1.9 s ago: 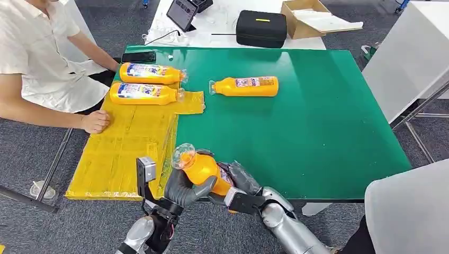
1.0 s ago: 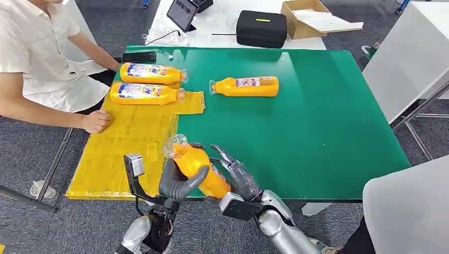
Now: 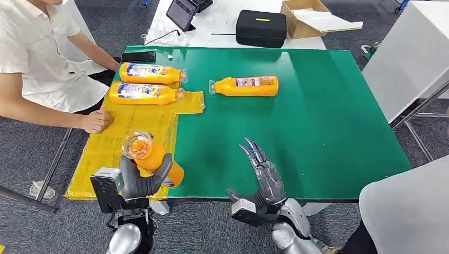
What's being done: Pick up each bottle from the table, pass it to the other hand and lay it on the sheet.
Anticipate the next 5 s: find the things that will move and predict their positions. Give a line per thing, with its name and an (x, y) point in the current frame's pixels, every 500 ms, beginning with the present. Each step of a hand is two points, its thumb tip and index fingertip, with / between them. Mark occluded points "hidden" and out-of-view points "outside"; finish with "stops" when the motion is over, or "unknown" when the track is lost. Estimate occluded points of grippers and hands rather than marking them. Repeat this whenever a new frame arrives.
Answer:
orange juice bottle: (156, 160) (162, 158) (169, 155) (172, 154) (169, 156) (167, 158) (166, 159) (166, 159) (166, 159) (166, 159) (150, 147)
orange juice bottle: (246, 86) (246, 86) (246, 86) (246, 86) (246, 86) (246, 86) (246, 86) (246, 86) (249, 97) (262, 152) (261, 152)
left robot hand: (169, 156)/(133, 144) (179, 158)/(159, 144) (189, 161)/(185, 143) (196, 164)/(201, 143) (199, 166)/(202, 141) (202, 168)/(202, 140) (210, 177)/(209, 136) (211, 167)/(198, 124) (202, 169)/(169, 133) (203, 172)/(170, 134) (213, 177)/(182, 136)
right robot hand: (228, 192)/(240, 145) (225, 186)/(235, 140) (222, 181)/(229, 136) (219, 179)/(225, 133) (217, 180)/(223, 135) (215, 182)/(221, 137) (215, 184)/(222, 139) (229, 181)/(239, 139) (277, 167)/(301, 130) (288, 175)/(305, 139) (277, 167)/(289, 133)
human hand on the left: (107, 112)/(109, 118) (105, 112)/(108, 118) (103, 112)/(107, 118) (90, 96)/(92, 101) (61, 59)/(58, 60) (31, 21)/(24, 18) (65, 23)/(59, 16) (208, 87)/(218, 78) (220, 95)/(231, 87) (224, 142)/(238, 138) (189, 136)/(196, 146)
human hand on the right: outside outside outside (383, 113)/(372, 99) (401, 100)/(391, 86) (420, 87)/(411, 72) (438, 73)/(429, 58) outside outside outside outside

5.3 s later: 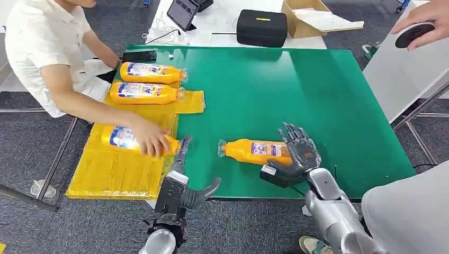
orange juice bottle: (140, 140) (137, 118) (137, 108) (138, 105) stops
orange juice bottle: (261, 152) (260, 151) (262, 148) (264, 144) (261, 142) (243, 150) (224, 157) (211, 160) (204, 160) (205, 161) (178, 154)
left robot hand: (219, 180)/(190, 138) (222, 181)/(195, 137) (224, 182)/(197, 137) (225, 183)/(199, 138) (225, 184)/(200, 139) (224, 182)/(197, 142) (222, 180)/(195, 145) (220, 174)/(196, 142) (216, 166)/(196, 137) (215, 168)/(195, 140) (194, 160)/(165, 137)
right robot hand: (269, 162)/(279, 129) (268, 166)/(274, 133) (270, 165)/(273, 134) (272, 161)/(275, 135) (271, 161)/(272, 137) (254, 171)/(254, 143) (236, 182)/(236, 149) (222, 187)/(224, 153) (212, 188)/(216, 154) (212, 191)/(212, 148) (225, 190)/(232, 144)
human hand on the left: (168, 133)/(170, 150) (162, 105)/(168, 121) (152, 103)/(158, 118) (137, 118)/(142, 131) (126, 130)/(130, 142) (126, 130)/(130, 141) (126, 130)/(130, 140) (126, 130)/(130, 140) (126, 130)/(130, 140) (126, 130)/(130, 140) (121, 128)/(126, 137)
human hand on the right: (409, 48)/(391, 32) (413, 49)/(398, 34) (421, 44)/(405, 33) (431, 34)/(413, 31) (439, 26)/(419, 29) outside outside outside outside outside outside

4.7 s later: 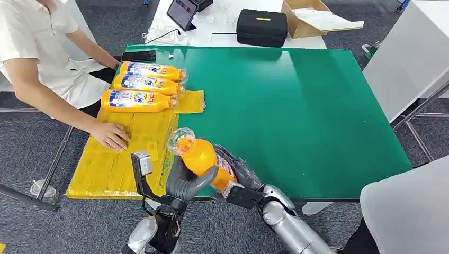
orange juice bottle: (206, 162) (159, 149) (151, 144) (146, 143) (156, 149) (152, 150) (157, 154) (163, 158) (171, 164) stops
left robot hand: (215, 169)/(195, 140) (180, 154)/(145, 135) (173, 152)/(145, 128) (169, 152)/(150, 125) (175, 156)/(173, 134) (171, 158)/(174, 137) (174, 166)/(176, 133) (184, 170)/(184, 133) (195, 175)/(196, 138) (199, 175)/(197, 136) (194, 172)/(196, 133)
right robot hand: (213, 194)/(210, 145) (234, 187)/(247, 144) (254, 175)/(273, 127) (268, 166)/(291, 114) (256, 167)/(276, 117) (249, 168)/(264, 121) (248, 169)/(261, 124) (246, 173)/(257, 128) (248, 175)/(259, 129) (253, 174)/(265, 128) (252, 176)/(264, 131)
human hand on the left: (126, 130)/(130, 140) (117, 127)/(123, 135) (108, 127)/(104, 139) (100, 128)/(88, 142) (100, 128)/(88, 142) (99, 128)/(87, 142) (101, 128)/(89, 142) (102, 128)/(90, 142) (101, 128)/(89, 142) (101, 128)/(89, 142) (97, 126)/(88, 135)
human hand on the right: outside outside outside (361, 116)/(347, 104) (358, 113)/(344, 101) (363, 113)/(350, 101) (385, 104)/(375, 91) (411, 91)/(401, 77) (424, 92)/(414, 78) (436, 98)/(426, 83) outside

